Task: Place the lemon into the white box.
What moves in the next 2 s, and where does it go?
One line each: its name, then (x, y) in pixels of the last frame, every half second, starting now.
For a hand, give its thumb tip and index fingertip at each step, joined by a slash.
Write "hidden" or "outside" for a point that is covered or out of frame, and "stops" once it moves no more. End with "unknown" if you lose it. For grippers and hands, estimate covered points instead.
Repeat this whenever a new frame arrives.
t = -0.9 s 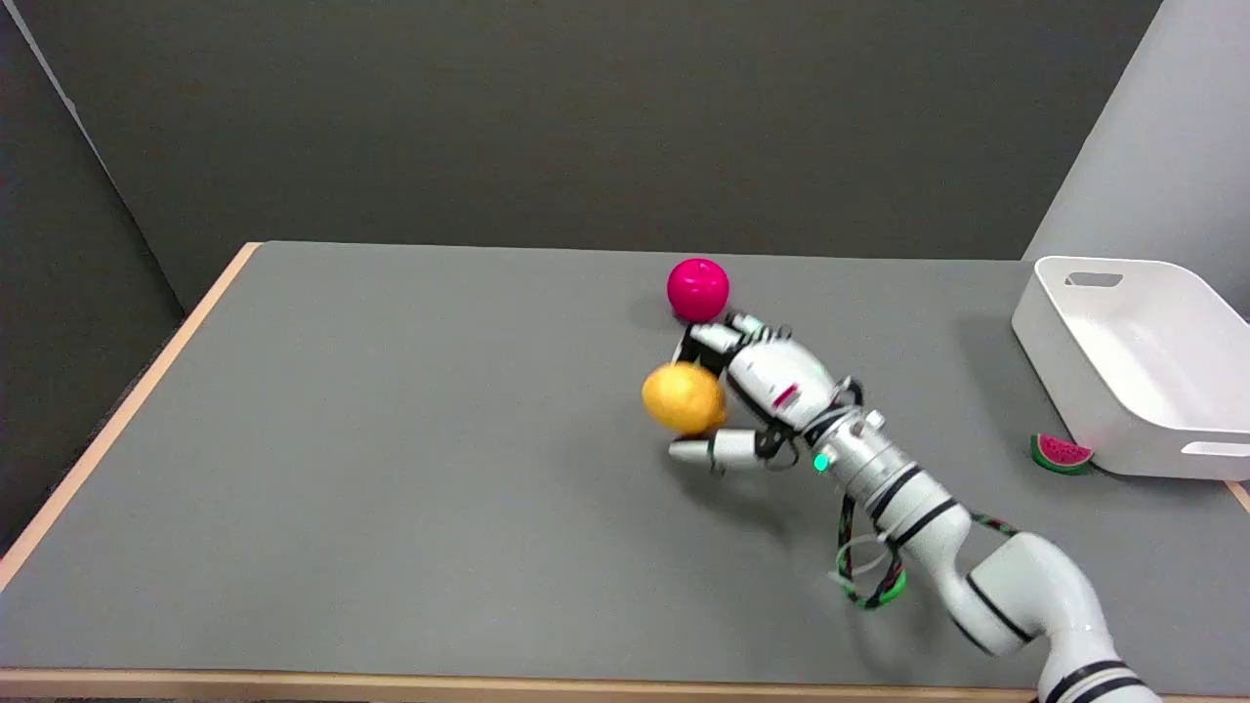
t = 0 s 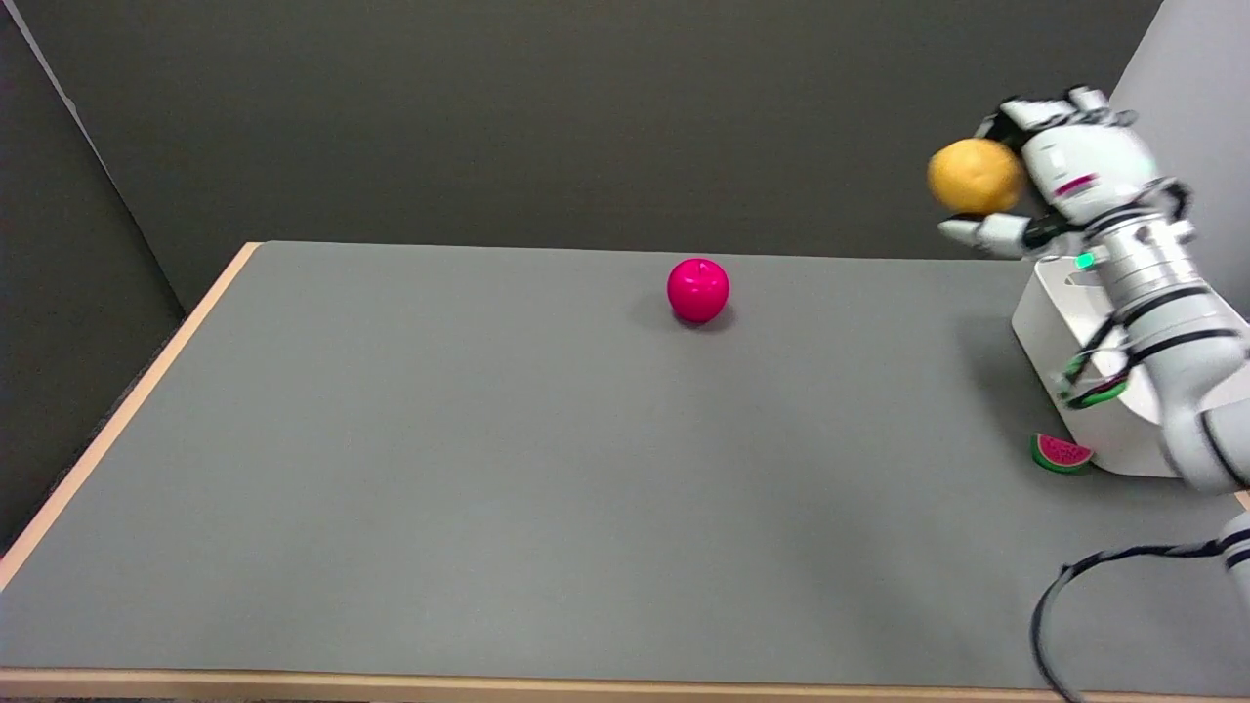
yellow lemon: (975, 176) (1134, 190) (1197, 246) (1156, 316) (1131, 322)
white five-fingered robot hand: (943, 228)/(975, 150) (1093, 238)/(1141, 170) (1155, 289)/(1209, 230) (1136, 311)/(1230, 230) (1109, 305)/(1205, 236)

